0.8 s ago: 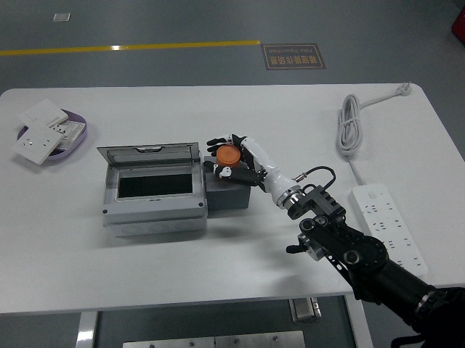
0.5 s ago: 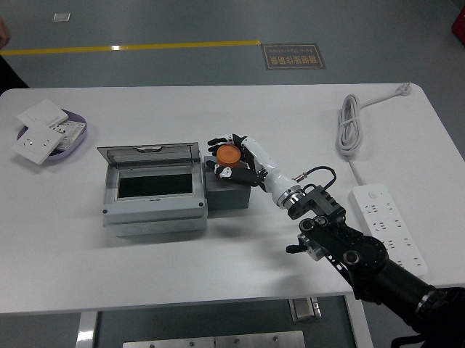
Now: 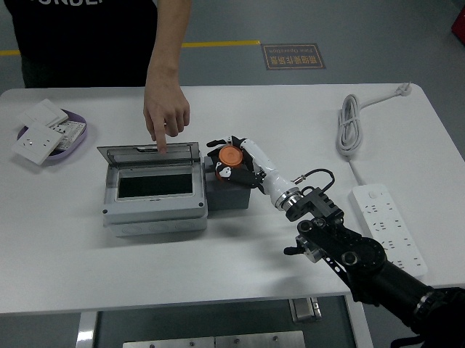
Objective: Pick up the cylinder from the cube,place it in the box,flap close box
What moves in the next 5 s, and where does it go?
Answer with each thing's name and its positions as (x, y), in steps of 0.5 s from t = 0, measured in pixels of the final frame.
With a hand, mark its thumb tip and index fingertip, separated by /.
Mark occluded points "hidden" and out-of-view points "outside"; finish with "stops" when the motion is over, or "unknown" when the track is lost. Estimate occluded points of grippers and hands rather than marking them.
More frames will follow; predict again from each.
orange cylinder: (228, 164) (226, 155) (182, 161) (162, 168) (166, 172) (173, 174) (169, 180) (156, 190) stops
transparent hinged box lid: (150, 154) (150, 146) (150, 144) (150, 144) (150, 144) (150, 144) (150, 144) (150, 144) (150, 144) (150, 144) (150, 152)
white and black robot hand: (217, 167)/(207, 145) (214, 155)/(204, 140) (165, 163)/(152, 152) (139, 179)/(127, 169) (145, 187)/(132, 173) (154, 190)/(140, 171) (153, 187)/(138, 163) (132, 191)/(121, 162) (154, 132)/(148, 101) (184, 134)/(181, 106) (183, 155)/(179, 127)
human hand on the right: (154, 140)/(163, 153) (151, 133)/(152, 144) (153, 132)/(154, 144) (153, 132)/(155, 144) (154, 133)/(155, 146) (155, 133)/(156, 148) stops
human hand on the left: outside (83, 55)/(70, 68) (90, 55)/(84, 66) (98, 68)/(95, 79) (100, 73)/(97, 84) (100, 75)/(98, 86) (100, 76)/(98, 86) (99, 77)/(98, 86) (98, 80)/(95, 87) stops

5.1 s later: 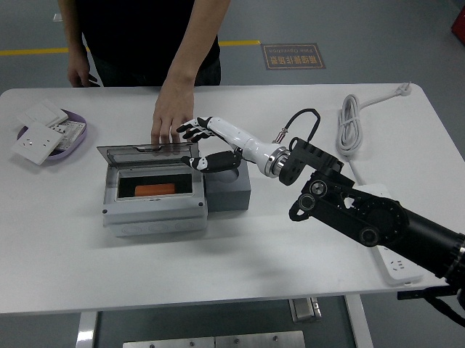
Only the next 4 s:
transparent hinged box lid: (150, 154) (150, 159) (154, 179) stops
white and black robot hand: (182, 159)/(177, 130) (163, 173)/(157, 143) (152, 191)/(143, 162) (178, 167)/(170, 141) (239, 143)/(237, 121) (291, 127)/(294, 108) (312, 121)/(316, 102) (316, 119)/(320, 101) (318, 120)/(322, 102)
human hand on the right: (155, 138)/(155, 151) (152, 141)/(155, 153) (151, 141)/(155, 154) (39, 111)/(50, 117) outside outside outside outside outside
human hand on the left: (97, 80)/(94, 88) (98, 73)/(93, 87) (80, 53)/(78, 64) outside outside outside outside outside outside

